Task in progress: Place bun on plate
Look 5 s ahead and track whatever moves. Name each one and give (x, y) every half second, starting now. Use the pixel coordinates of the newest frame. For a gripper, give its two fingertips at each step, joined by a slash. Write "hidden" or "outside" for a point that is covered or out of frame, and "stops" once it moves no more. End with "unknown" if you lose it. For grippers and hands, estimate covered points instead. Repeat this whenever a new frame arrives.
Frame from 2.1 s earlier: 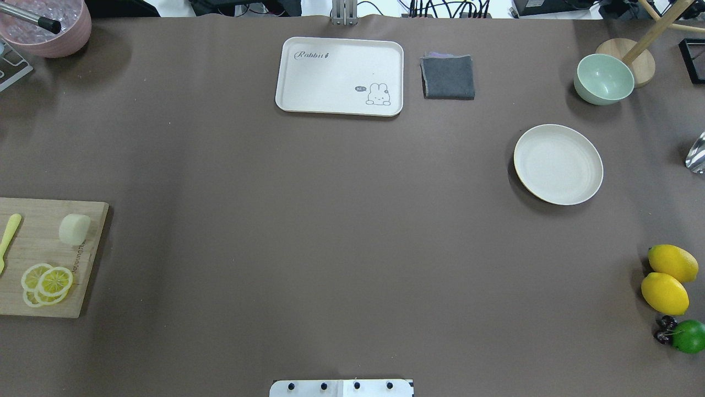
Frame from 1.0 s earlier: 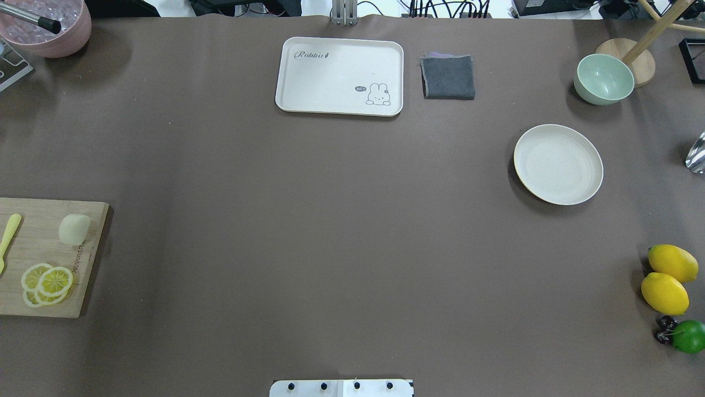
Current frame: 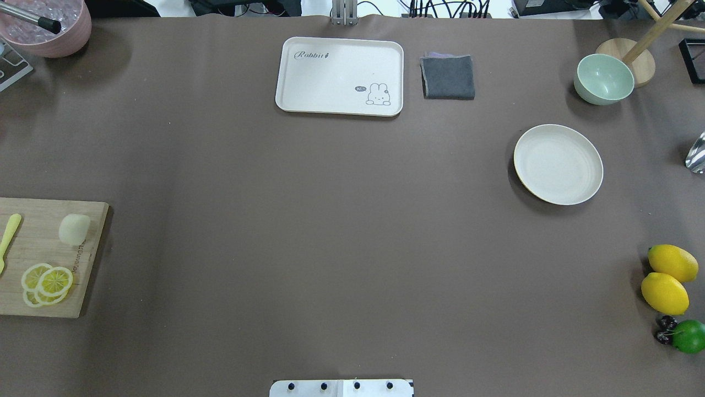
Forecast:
robot's left gripper: outside outside outside (8, 190)/(50, 191) (38, 207)/(77, 209) (50, 211)/(89, 214) (56, 207)/(94, 210) (54, 206)/(92, 209) stops
robot's right gripper: outside outside outside outside outside outside (666, 170)/(701, 166) (613, 166)/(642, 163) (591, 161)/(616, 159) (589, 162)/(606, 162) (592, 163)/(593, 163)

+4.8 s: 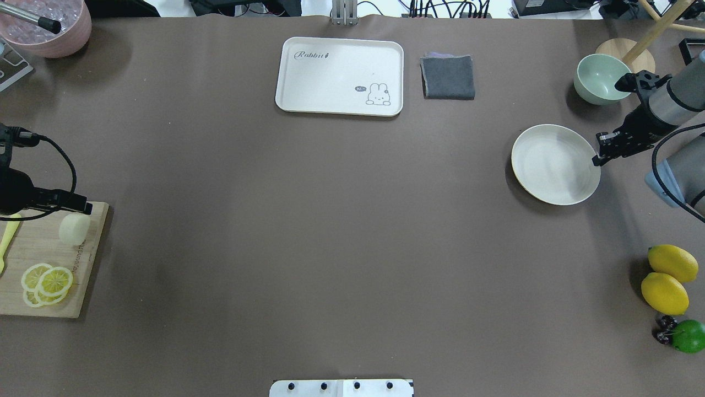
round white plate: (556, 164) (533, 154) (474, 158) (408, 190) (362, 213) (353, 221) (348, 227) (348, 234) stops
small white bun: (74, 229) (74, 229) (74, 229) (74, 229) (74, 229) (74, 229) (74, 229) (74, 229) (88, 221) (134, 203) (170, 191)
robot's left gripper: (51, 206)/(89, 209) (51, 207)/(90, 209) (58, 219)/(97, 221) (55, 226)/(94, 229) (51, 230)/(89, 234) (60, 230)/(89, 233) (64, 230)/(88, 233) (69, 230)/(85, 232) (77, 225)/(93, 227) (123, 197)/(139, 197) (203, 199)/(220, 198)
robot's right gripper: (594, 163)/(597, 163) (577, 156)/(578, 156) (516, 163)/(517, 163) (441, 196)/(442, 197) (406, 219)/(407, 219) (397, 227)/(399, 227) (395, 232)/(396, 232) (389, 232)/(397, 233) (380, 216)/(416, 226) (430, 188)/(468, 200) (482, 181)/(518, 188)

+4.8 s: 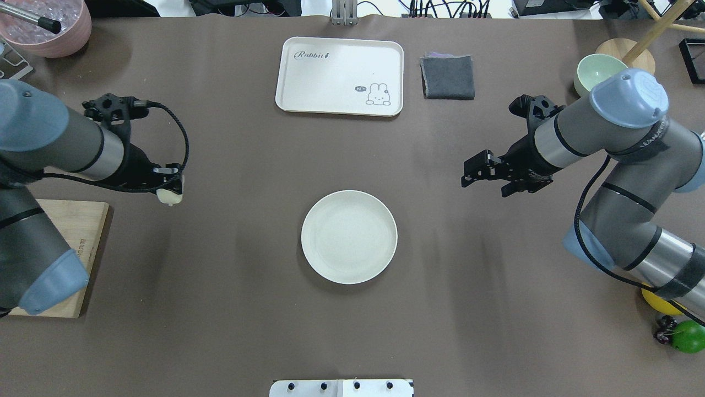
small white bun: (170, 191) hidden hidden hidden (354, 239) stops
robot's left gripper: (162, 191)/(179, 190) (255, 214)/(272, 212) (328, 229)/(345, 226) (345, 244)/(361, 241) (340, 244)/(366, 240) (268, 217)/(310, 217) (124, 167)/(166, 176) outside outside stops
robot's right gripper: (462, 184)/(499, 193) (500, 179)/(536, 185) (523, 174)/(559, 179) (530, 174)/(566, 179) (531, 173)/(567, 178) (556, 157)/(593, 161) (622, 144)/(661, 142) (674, 143)/outside (685, 147)/outside (688, 151)/outside (689, 152)/outside

